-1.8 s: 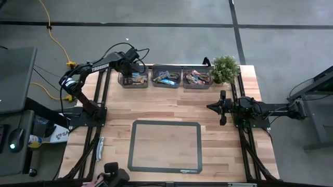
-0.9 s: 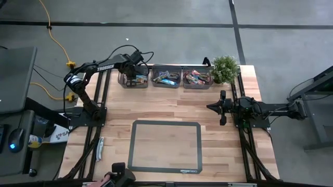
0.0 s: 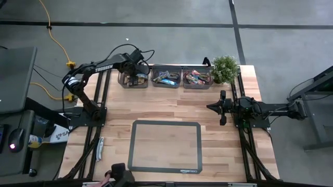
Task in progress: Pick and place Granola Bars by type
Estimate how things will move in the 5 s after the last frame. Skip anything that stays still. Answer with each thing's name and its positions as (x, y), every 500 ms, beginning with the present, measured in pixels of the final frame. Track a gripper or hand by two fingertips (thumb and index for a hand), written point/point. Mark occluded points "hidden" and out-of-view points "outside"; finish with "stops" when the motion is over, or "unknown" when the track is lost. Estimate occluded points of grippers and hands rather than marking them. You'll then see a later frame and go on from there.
robot's left gripper: (135, 72)/(136, 77) (140, 66)/(142, 71) (142, 58)/(144, 62) (126, 53)/(129, 57) (122, 72)/(124, 75) (117, 93)/(116, 96) (109, 101)/(109, 104) (125, 113)/(124, 116) (144, 142)/(144, 147) (143, 161)/(146, 164) (123, 159)/(129, 160)

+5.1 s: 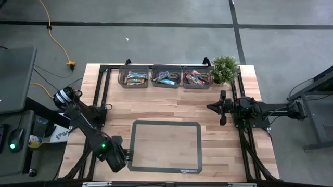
robot's left gripper: (118, 156)/(125, 157) (103, 150)/(110, 150) (104, 148)/(109, 149) (103, 148)/(109, 149) (100, 148)/(106, 148) (98, 148)/(106, 148) (95, 147)/(103, 147) (96, 146)/(102, 147) stops

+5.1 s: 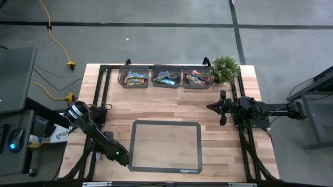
silver-backed granola bar: (100, 149) (101, 149) (102, 149) (112, 146) (126, 137) (129, 123) (123, 107) (116, 90) (104, 74) (96, 65) (97, 67)
robot's left gripper: (98, 146)/(101, 146) (102, 147)/(105, 147) (106, 148)/(108, 149) (121, 143)/(123, 143) (128, 133)/(130, 134) (137, 121)/(139, 122) (130, 105)/(131, 106) (117, 88)/(118, 89) (104, 72)/(105, 74) (97, 63)/(98, 64) (97, 62)/(98, 64)

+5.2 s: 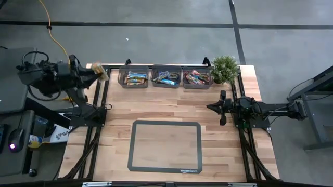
silver-backed granola bar: (100, 72) (104, 95) (134, 100) (146, 75) (137, 62) (129, 69) (131, 76) (132, 77) (133, 78) stops
hand on the left: outside outside outside outside outside (95, 183)/(99, 173) (101, 181)/(105, 171) (105, 180)/(108, 170) (108, 180)/(111, 170) stops
robot's left gripper: (102, 70)/(103, 72) (109, 93)/(108, 96) (125, 110)/(123, 113) (152, 71)/(153, 73) (138, 57)/(140, 58) (125, 65)/(126, 67) (133, 69)/(133, 70) (132, 70)/(132, 71) (135, 73)/(135, 74) (135, 75)/(135, 76) (133, 72)/(133, 77)

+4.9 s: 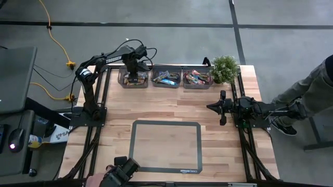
robot's left gripper: (134, 73)/(134, 77) (132, 73)/(133, 79) (141, 73)/(142, 81) (164, 72)/(165, 79) (171, 86)/(170, 88) (154, 85)/(154, 85) (135, 85)/(135, 86) (121, 92)/(121, 92) (120, 99)/(120, 99) (122, 103)/(122, 103) (124, 106)/(124, 106)

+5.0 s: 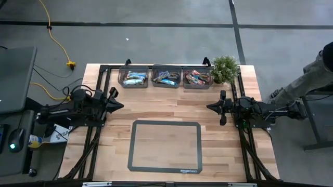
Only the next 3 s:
robot's left gripper: (124, 106)/(124, 106) (126, 109)/(126, 109) (128, 111)/(128, 111) (130, 112)/(130, 112) stops

